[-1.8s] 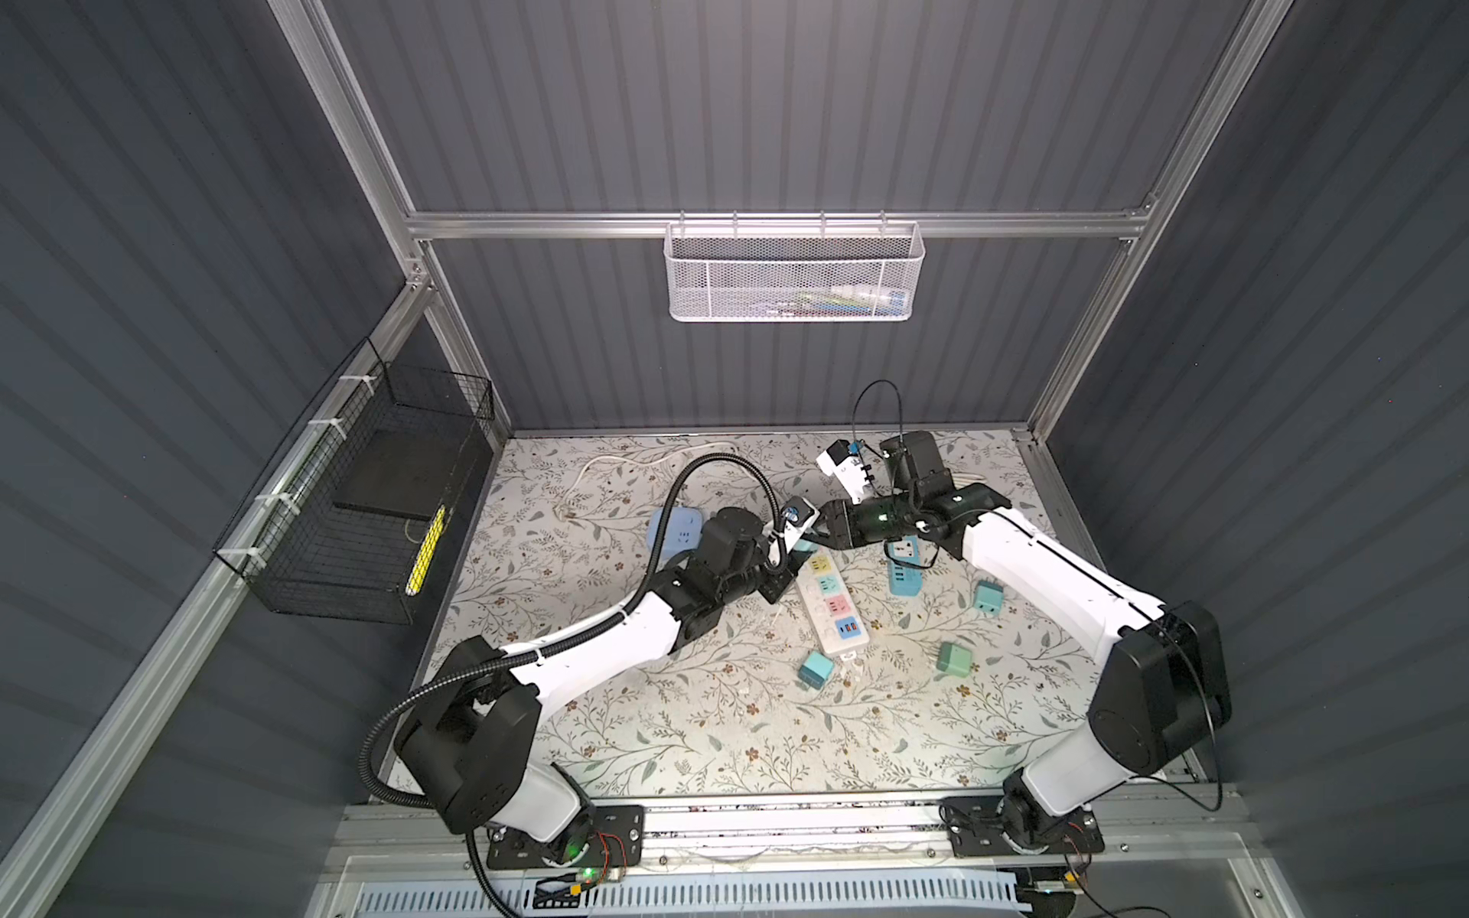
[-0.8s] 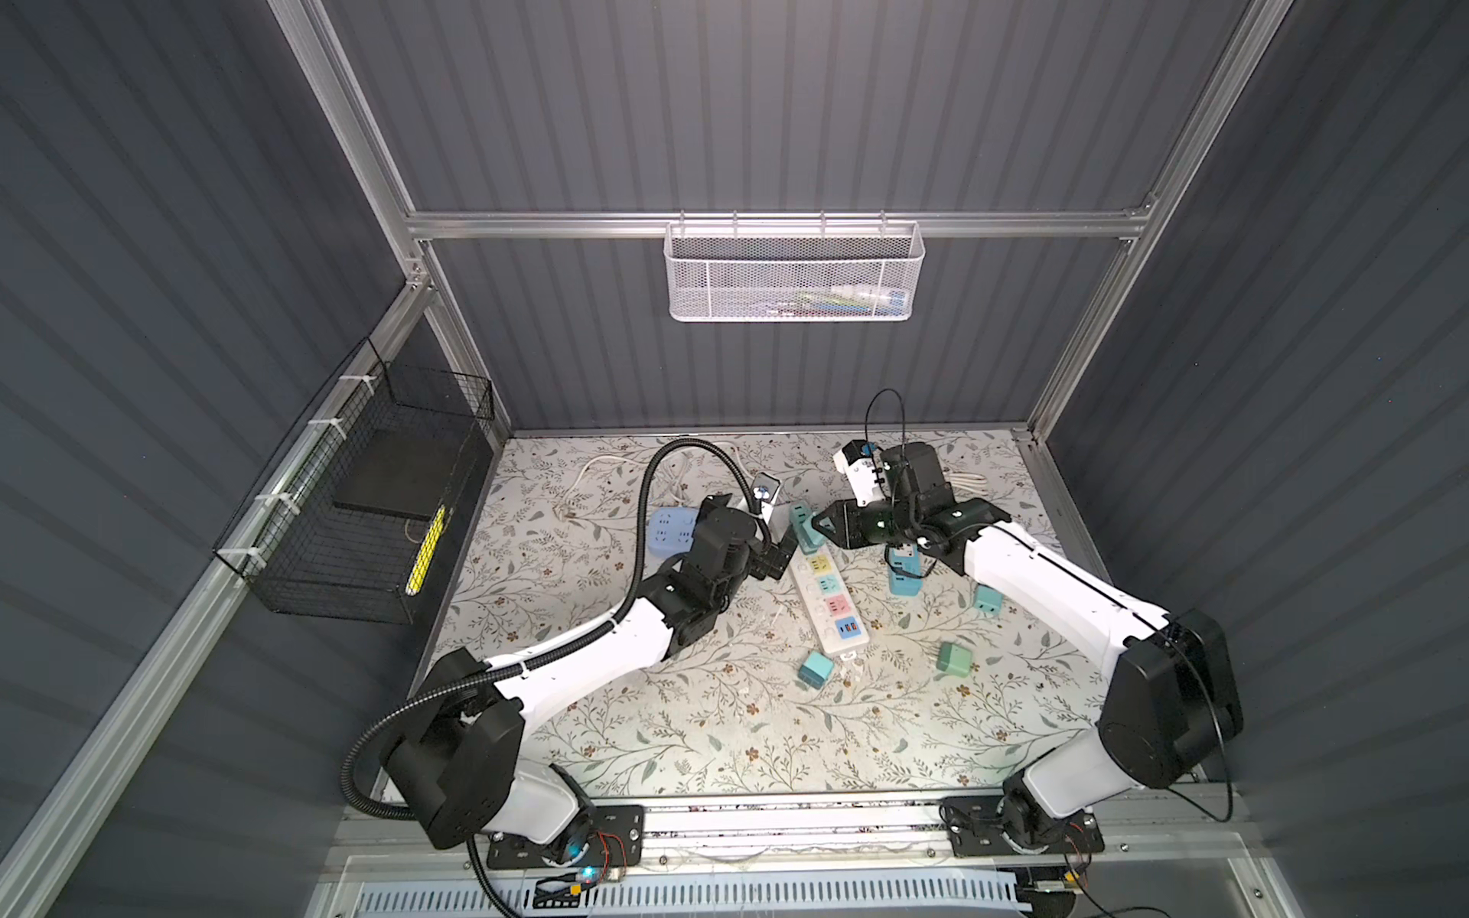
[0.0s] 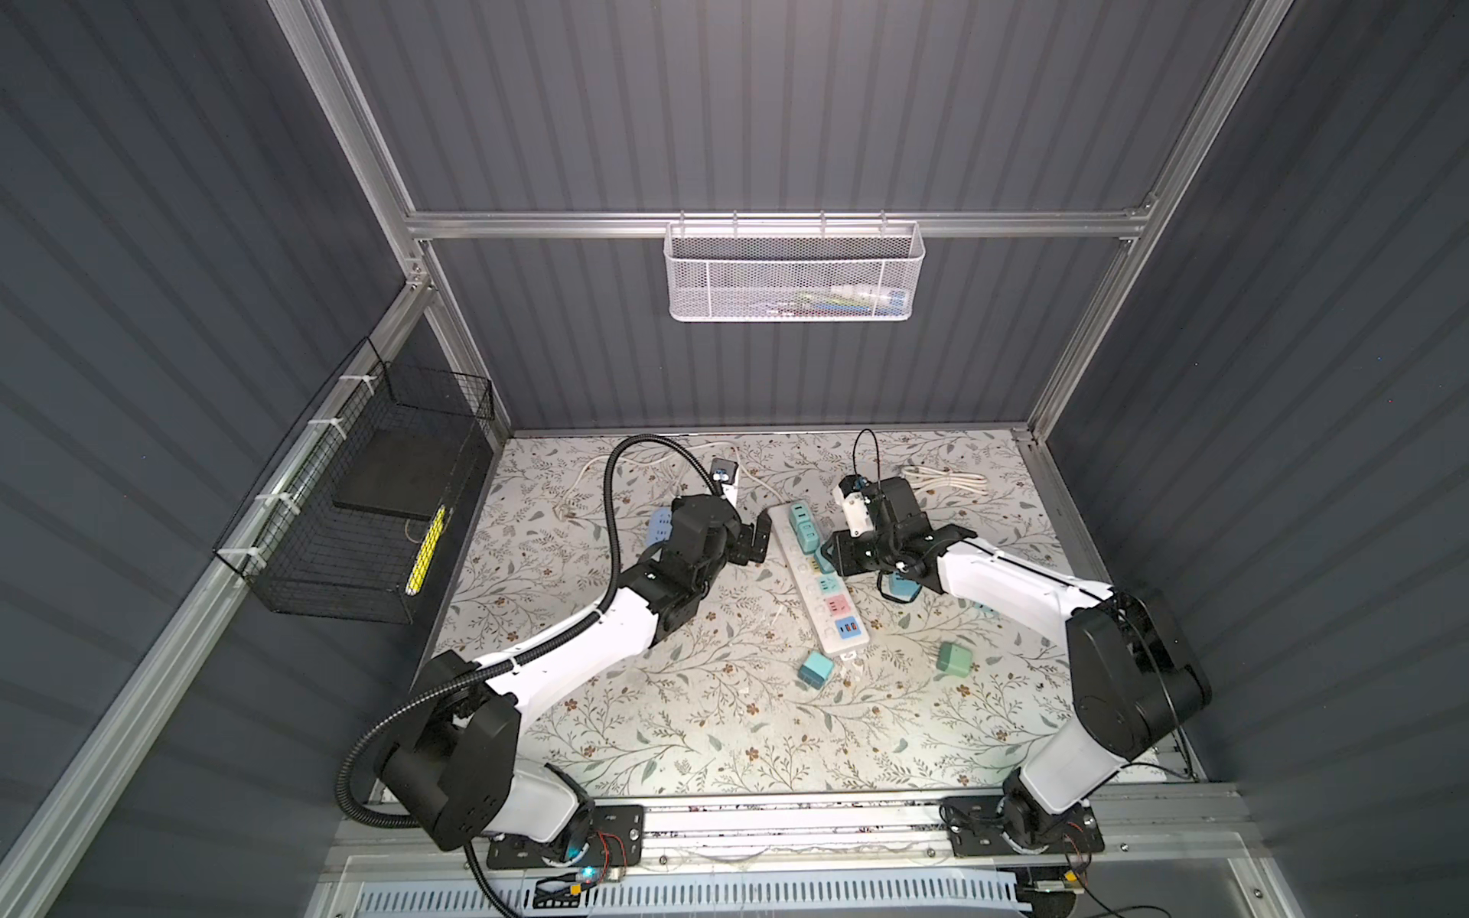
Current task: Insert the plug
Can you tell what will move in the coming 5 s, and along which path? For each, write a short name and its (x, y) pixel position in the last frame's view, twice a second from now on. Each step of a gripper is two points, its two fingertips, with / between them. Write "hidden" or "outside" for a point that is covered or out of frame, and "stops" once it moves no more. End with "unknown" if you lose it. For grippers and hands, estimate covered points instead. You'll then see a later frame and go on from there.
robot's left gripper: (705, 498)/(763, 512) (707, 500)/(765, 514) (708, 501)/(765, 515) (708, 501)/(765, 515) (708, 501)/(765, 515) (708, 501)/(765, 515) (708, 501)/(765, 515) (711, 494)/(770, 505) (716, 561)/(770, 576) (762, 609)/(812, 643) (790, 644)/(826, 671)
robot's right gripper: (823, 551)/(835, 549) (819, 547)/(832, 545) (815, 549)/(828, 546) (818, 554)/(831, 551) (815, 556)/(828, 552) (812, 557)/(825, 553) (804, 563)/(834, 555) (844, 525)/(891, 519) (875, 544)/(929, 546) (868, 541)/(919, 546) (866, 538)/(916, 543)

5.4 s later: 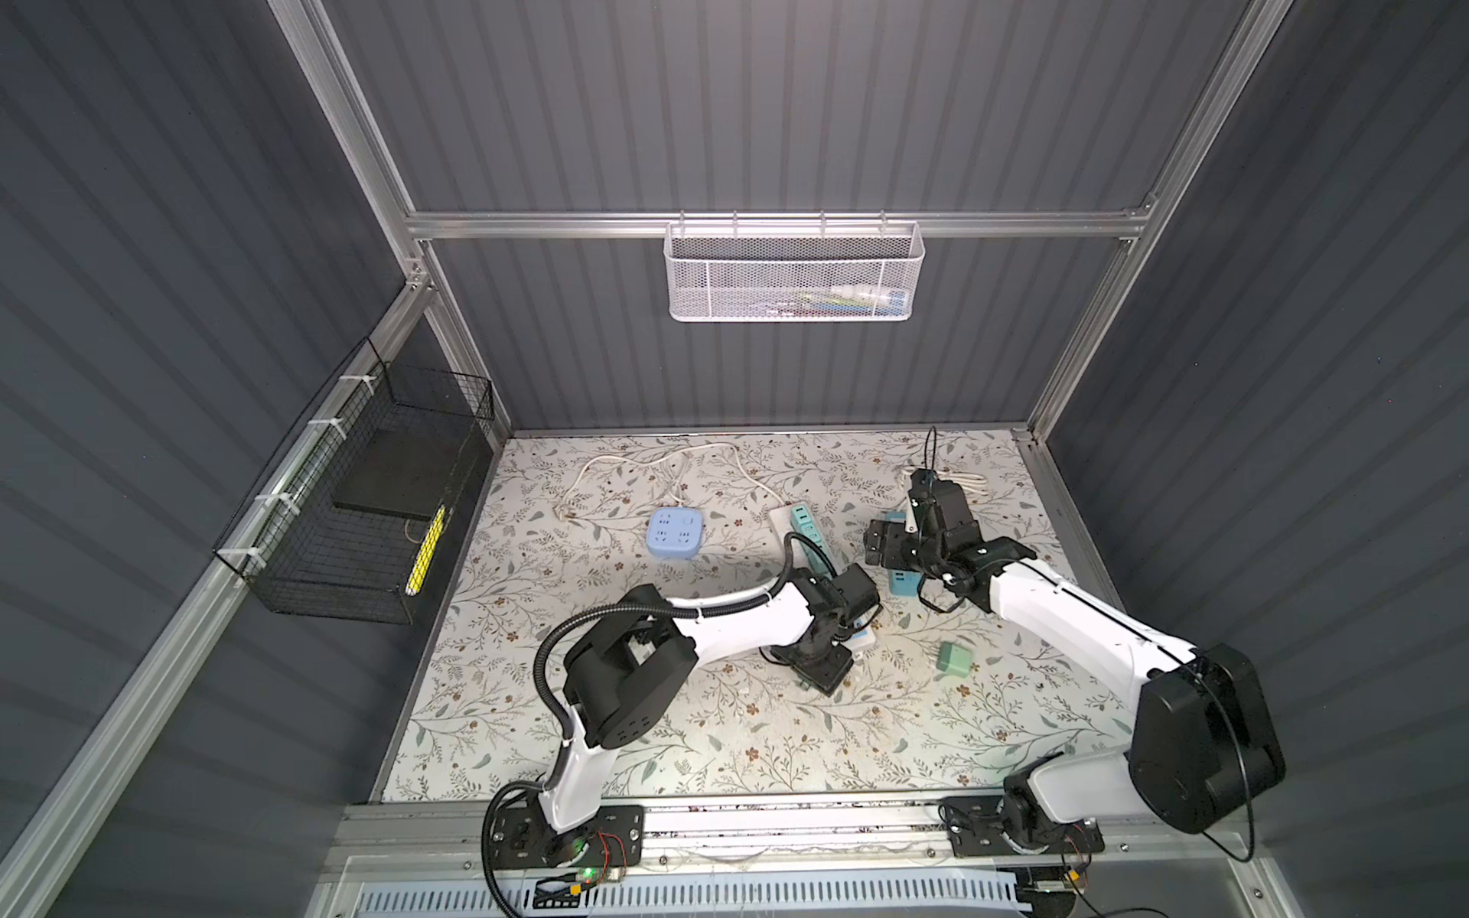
teal plug adapter: hidden hidden hidden hidden (817, 562) (818, 561) (821, 553) (819, 528) (840, 518) (844, 531) (846, 544)
robot's left gripper: (798, 662)/(830, 686) (793, 658)/(814, 672) (776, 635)/(797, 649) (790, 573)/(811, 590) (800, 553)/(820, 571) (804, 555)/(824, 574) (781, 537)/(828, 577) (729, 513)/(786, 543) (685, 516)/(747, 539) stops
robot's right gripper: (866, 537)/(915, 542) (869, 537)/(917, 544) (858, 535)/(904, 538) (834, 542)/(853, 540) (814, 554)/(832, 548) (806, 562)/(817, 559) (809, 554)/(819, 551) (809, 530)/(820, 527) (836, 517)/(849, 514) (833, 532)/(847, 527) (841, 546)/(855, 541)

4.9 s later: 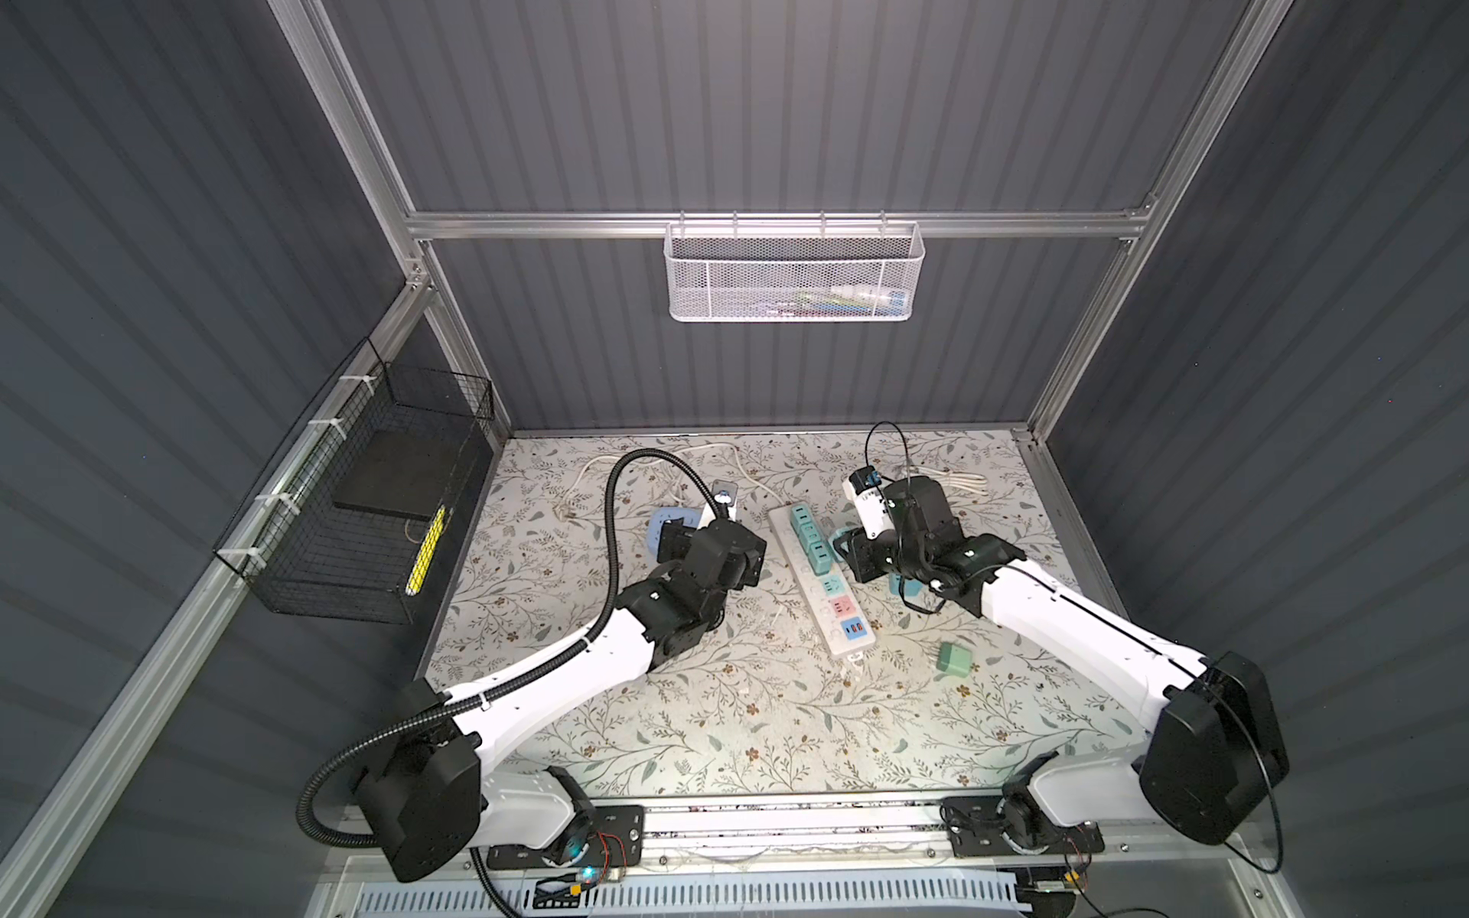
teal plug adapter: (842, 544) (856, 544) (863, 549) (865, 563) (845, 581) (833, 580) (831, 579) (831, 578) (831, 578) hidden hidden
robot's left gripper: (684, 521)/(746, 534) (688, 529)/(750, 540) (680, 527)/(743, 537) (679, 544)/(741, 548) (681, 552)/(742, 553) stops
robot's right gripper: (836, 545)/(849, 539) (851, 542)/(866, 537) (856, 555)/(871, 550) (862, 564)/(877, 558) (837, 586)/(851, 580) (823, 578)/(836, 572) stops

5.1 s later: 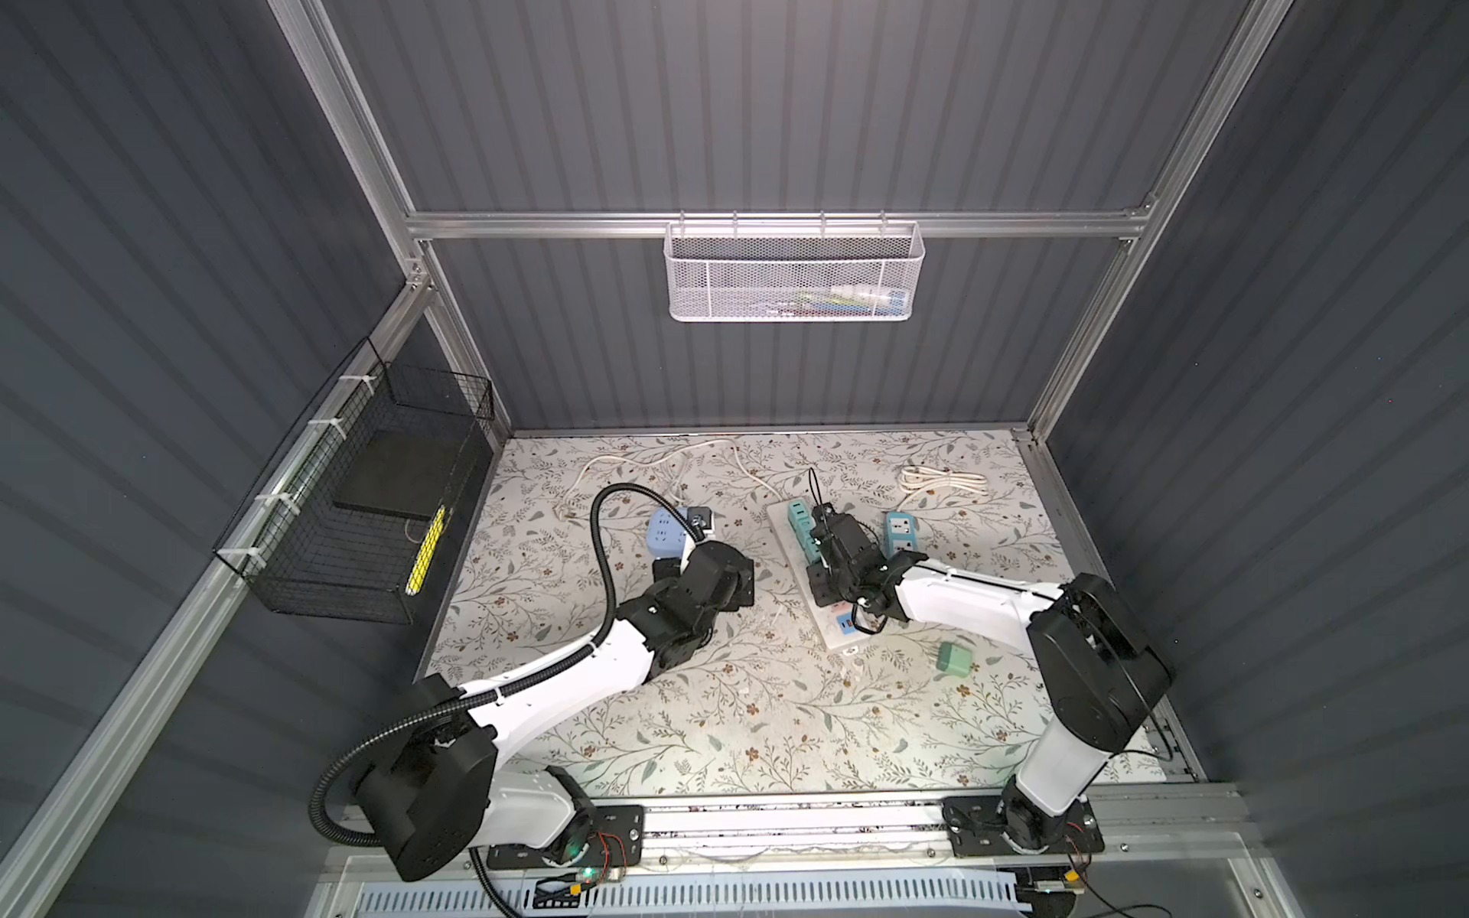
green plug adapter: (955, 659) (955, 659) (955, 659) (955, 659) (951, 659) (948, 659) (948, 659) (946, 659) hidden hidden (767, 643)
robot's left gripper: (680, 561)/(740, 561) (676, 555)/(736, 557) (681, 545)/(741, 547) (691, 547)/(750, 551) (693, 548)/(752, 552) (690, 547)/(749, 551) (698, 542)/(756, 547) (695, 539)/(754, 544) (605, 548)/(659, 526) (608, 562)/(663, 541) (616, 560)/(670, 544)
robot's right gripper: (818, 576)/(832, 571) (810, 572)/(843, 560) (892, 559)/(935, 563) (937, 633)/(982, 653) (936, 649)/(970, 666) (935, 651)/(966, 666) (936, 653)/(963, 666) (927, 647)/(954, 658) (795, 612)/(821, 607) (755, 646)/(777, 634) (752, 636)/(781, 620)

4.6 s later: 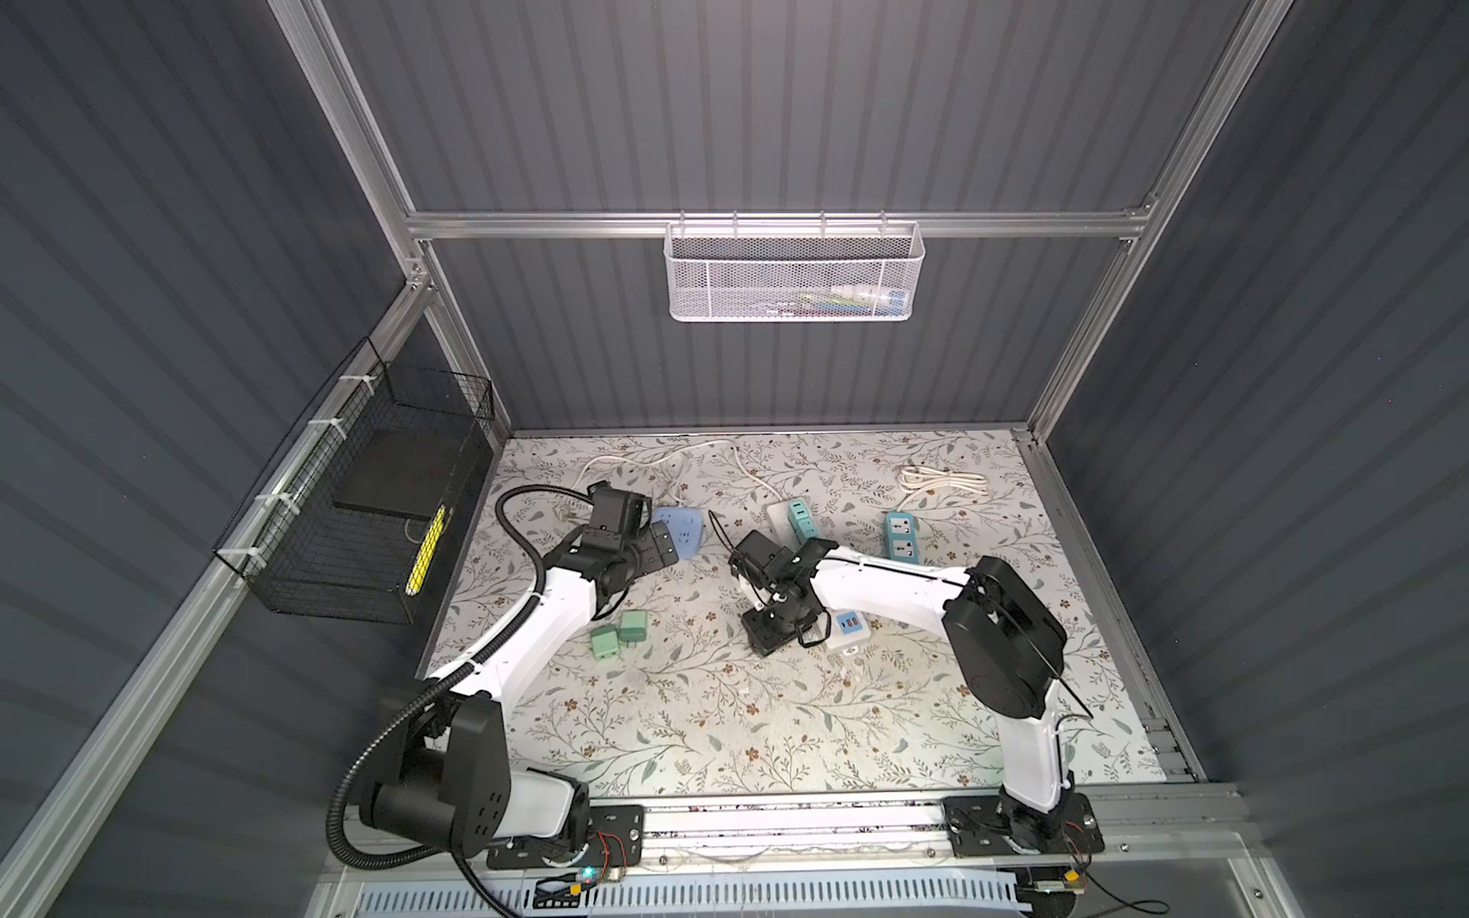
green plug adapter: hidden (767, 643) (767, 643) hidden hidden hidden hidden (810, 553) (815, 555) (817, 555) (831, 560)
robot's left gripper: (610, 562)/(664, 542) (623, 559)/(676, 547) (717, 606)/(760, 630) (743, 630)/(771, 657) (746, 636)/(767, 654) (752, 636)/(769, 651) (766, 592)/(785, 608) (790, 550)/(809, 567) (805, 556)/(823, 575) (805, 558)/(822, 577) (737, 527)/(787, 552)
robot's right gripper: (754, 648)/(776, 634) (752, 624)/(781, 609) (850, 548)/(887, 545) (869, 552)/(910, 555) (864, 558)/(904, 562) (865, 562)/(906, 565) (867, 570)/(903, 572) (844, 560)/(862, 561) (818, 551)/(835, 552) (805, 560)/(814, 560) (831, 560)/(843, 560)

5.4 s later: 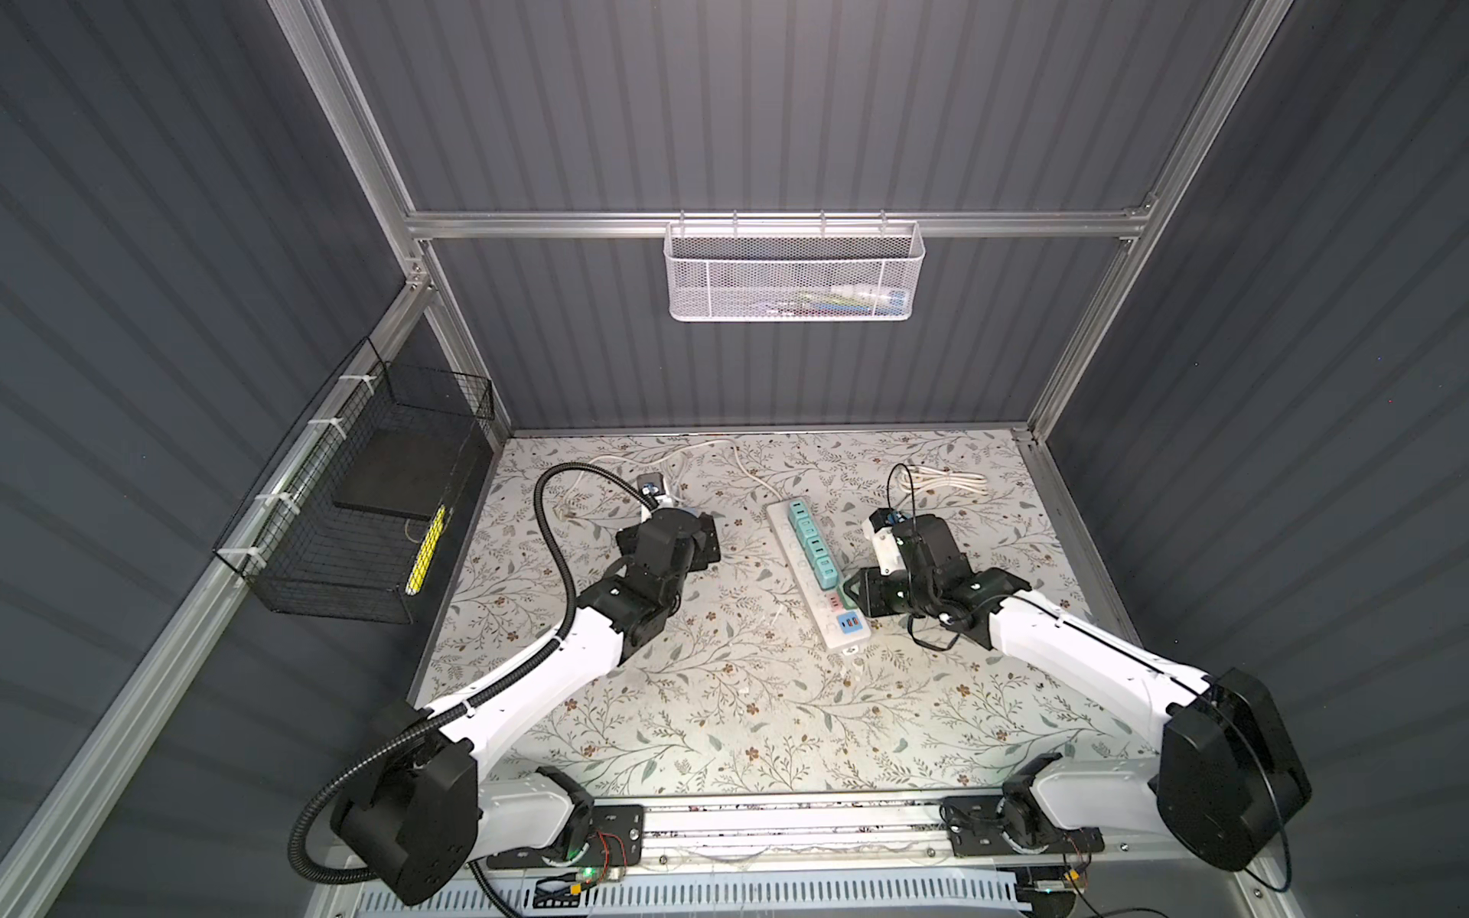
teal plug adapter: (819, 560) (819, 560) (819, 560) (819, 560) (819, 560) (796, 532) (778, 512) stops
teal plug adapter: (826, 576) (826, 576) (826, 576) (826, 576) (826, 576) (803, 549) (785, 528) stops
green plug adapter: (852, 588) (842, 589) (837, 593) (835, 594) hidden hidden hidden hidden (792, 546) stops
white power strip: (819, 576) (819, 576) (819, 576) (819, 576) (818, 574) (795, 548) (778, 528) stops
robot's left gripper: (649, 527)/(706, 518) (653, 537)/(709, 527) (650, 543)/(706, 532) (650, 543)/(706, 532) (647, 548)/(704, 537) (643, 549)/(701, 538) (633, 542)/(694, 531) (634, 539)/(695, 530) (638, 538)/(699, 529) (655, 538)/(715, 532) (688, 538)/(744, 537)
robot's right gripper: (846, 588)/(859, 587) (837, 587)/(850, 585) (836, 588)/(850, 586) (830, 591)/(844, 587) (828, 595)/(842, 591) (797, 561)/(811, 557) (782, 544)/(797, 539) (782, 544)/(813, 533) (793, 533)/(823, 526) (843, 512)/(885, 509) (883, 560)/(922, 562)

